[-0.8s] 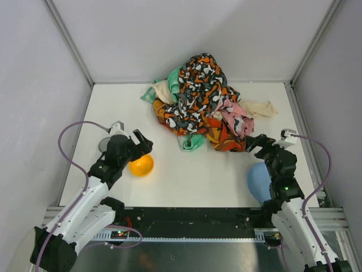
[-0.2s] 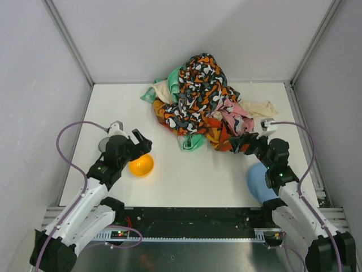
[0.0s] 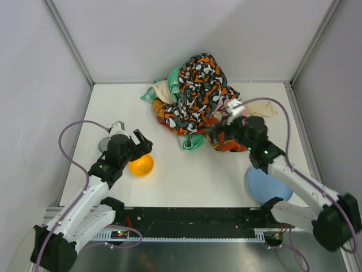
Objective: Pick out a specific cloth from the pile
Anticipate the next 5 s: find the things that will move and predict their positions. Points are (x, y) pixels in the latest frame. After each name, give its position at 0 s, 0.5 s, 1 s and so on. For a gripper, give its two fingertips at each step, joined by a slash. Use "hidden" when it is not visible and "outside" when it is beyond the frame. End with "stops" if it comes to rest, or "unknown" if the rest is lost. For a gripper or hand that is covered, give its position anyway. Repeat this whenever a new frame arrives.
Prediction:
black cloth: hidden hidden hidden hidden (196, 92) (205, 90) (208, 96) (209, 99) (207, 103) (203, 119) (199, 137)
black, orange and white patterned cloth: (200, 94) (200, 94) (199, 85) (204, 70) (217, 51) (229, 46) (232, 50) (233, 51) (233, 52) (231, 54) (229, 57)
orange camouflage cloth: (205, 127) (204, 126) (201, 117) (197, 105) (201, 93) (218, 87) (223, 94) (224, 96) (224, 98) (221, 100) (219, 103)
green and white cloth: (175, 107) (175, 107) (173, 95) (170, 81) (170, 78) (185, 78) (191, 78) (192, 79) (195, 80) (197, 81) (194, 85)
pink patterned cloth: (235, 117) (235, 117) (234, 109) (232, 102) (235, 103) hidden (248, 96) (248, 96) (249, 97) (250, 100) (250, 101)
cream cloth: (163, 92) (163, 92) (164, 85) (162, 76) (159, 71) (167, 65) (171, 64) (172, 65) (172, 67) (169, 72) (168, 78)
pale yellow cloth: (258, 109) (258, 109) (257, 102) (255, 101) (255, 103) (258, 102) (259, 101) (259, 101) (260, 102) (260, 102) hidden
left gripper: (136, 130)/(149, 150) (134, 131)/(148, 151) (134, 131)/(148, 151) (134, 130)/(148, 150) (142, 120)/(153, 140) (159, 104)/(169, 123) (186, 90)/(192, 106) (196, 83)/(200, 96) (194, 92)/(196, 99) (190, 102)/(190, 105) (189, 114)/(189, 117)
right gripper: (208, 131)/(214, 144) (182, 157)/(196, 158) (185, 131)/(195, 133) (187, 105)/(195, 107) (199, 78)/(205, 83) (227, 67)/(229, 73) (233, 75)/(234, 82) (232, 79)/(233, 85) (232, 80)/(232, 87) (232, 80)/(230, 89) (231, 78)/(229, 90)

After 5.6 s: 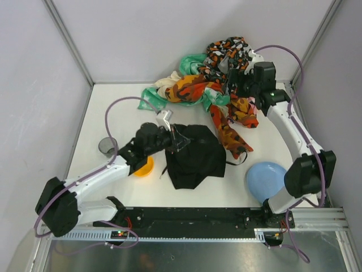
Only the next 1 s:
left gripper: (189, 139)/(189, 142) (188, 151)/(191, 166) (140, 127)/(155, 144)
right gripper: (231, 74)/(227, 92) (237, 105)/(234, 118) (253, 133)/(251, 144)

